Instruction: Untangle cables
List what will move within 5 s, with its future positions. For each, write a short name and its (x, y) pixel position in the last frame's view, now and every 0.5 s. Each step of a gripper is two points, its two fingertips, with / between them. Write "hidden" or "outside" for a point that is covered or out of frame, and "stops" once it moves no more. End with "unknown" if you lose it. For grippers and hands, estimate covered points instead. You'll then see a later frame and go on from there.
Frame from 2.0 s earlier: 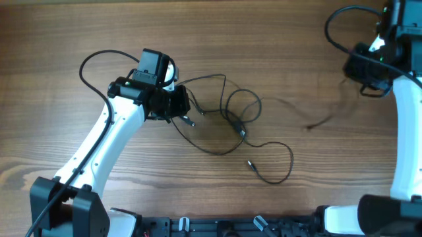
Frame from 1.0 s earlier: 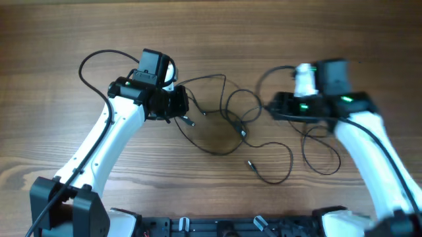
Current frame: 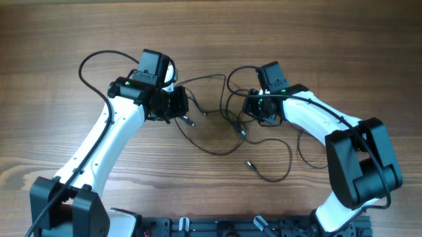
long black cable: (293, 142) (292, 142) (286, 122) (303, 94) (336, 95) (351, 109) (359, 108) (366, 105) (373, 102) (374, 99) (378, 102)
thin black cable: (207, 123) (207, 123) (211, 114) (217, 104) (222, 105) (227, 107) stops
robot's right gripper: (246, 109)/(249, 111) (241, 111)/(242, 112) (239, 95)/(239, 95) (311, 42)/(312, 42) (400, 69)/(400, 70) (373, 81)/(385, 105) (303, 76)/(324, 85) (324, 94)/(351, 106) (321, 102)/(352, 111) (312, 108)/(339, 116) (322, 119)/(324, 119)

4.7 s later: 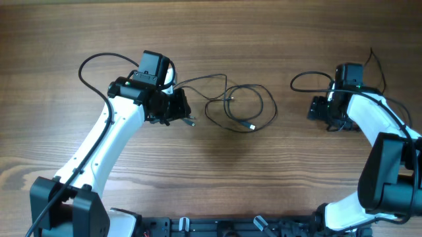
long black cable: (375, 99) (380, 104) (387, 107) (391, 106) stops
thick dark USB cable: (222, 99) (222, 99) (222, 99) (222, 99) (221, 99) (241, 84) (275, 57) (312, 40) (362, 61) (395, 82) (401, 95)
thin black cable: (228, 107) (228, 107) (228, 107) (228, 107) (228, 107) (235, 102) (247, 92) (256, 84) (258, 83) stops
robot's left gripper: (180, 114)/(190, 111) (180, 114)/(190, 111) (180, 114)/(190, 111) (179, 114)/(190, 111) (150, 117)/(165, 109) (127, 125)/(154, 105) stops
robot's right gripper: (312, 115)/(335, 121) (328, 105)/(329, 105) (416, 80)/outside (345, 72)/(367, 93) (239, 80)/(266, 76) (212, 89)/(233, 87) (233, 57)/(233, 57) outside (370, 3)/(371, 3) outside (404, 78)/(405, 80)

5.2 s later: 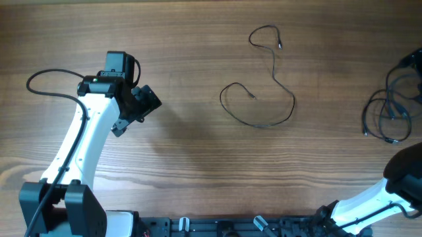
thick dark USB cable: (404, 99) (405, 107) (405, 109) (405, 109) (405, 109) (405, 109) (405, 109) (405, 109) (405, 109) (405, 109) hidden
thin black cable: (260, 83) (260, 83) (260, 83) (258, 81) (256, 81) (285, 70) (351, 62) (378, 80) (377, 91) (374, 103) (373, 109)
robot's left gripper: (127, 126)/(154, 106) (127, 126)/(154, 106) (127, 126)/(154, 106) (127, 126)/(154, 106) (131, 118)/(162, 106) (131, 119)/(162, 106) (132, 119)/(162, 106) (133, 119)/(163, 106) (133, 119)/(164, 106) (135, 119)/(165, 106) (142, 106)/(171, 93)
robot's right gripper: (398, 66)/(417, 96) (373, 62)/(395, 89) (286, 92)/(316, 103) (271, 112)/(288, 122) (271, 120)/(272, 120) (295, 79)/(295, 79) outside outside outside outside (322, 48)/(351, 61)

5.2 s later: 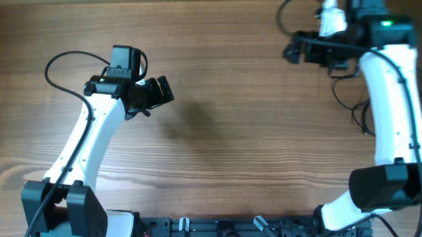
robot's left gripper: (142, 107)/(171, 94) (130, 134)/(162, 122) (126, 141)/(158, 129) (115, 141)/(148, 130) stops
robot's right gripper: (281, 56)/(313, 60) (267, 92)/(302, 90) (273, 112)/(307, 112) (284, 117)/(319, 118) (277, 119)/(311, 121) (300, 108)/(338, 108) (306, 106)/(344, 101) (310, 116)/(348, 111) (296, 123)/(332, 119) (298, 123)/(335, 118) (299, 123)/(336, 118)

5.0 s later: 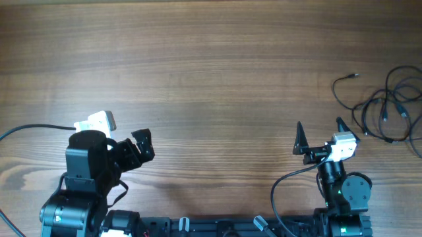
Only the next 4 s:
robot's left gripper: (115, 142)/(149, 131) (115, 142)/(149, 131) (115, 143)/(149, 132) (118, 131)/(149, 126) (114, 119)/(146, 120) (120, 123)/(155, 127) (125, 123)/(159, 130) stops

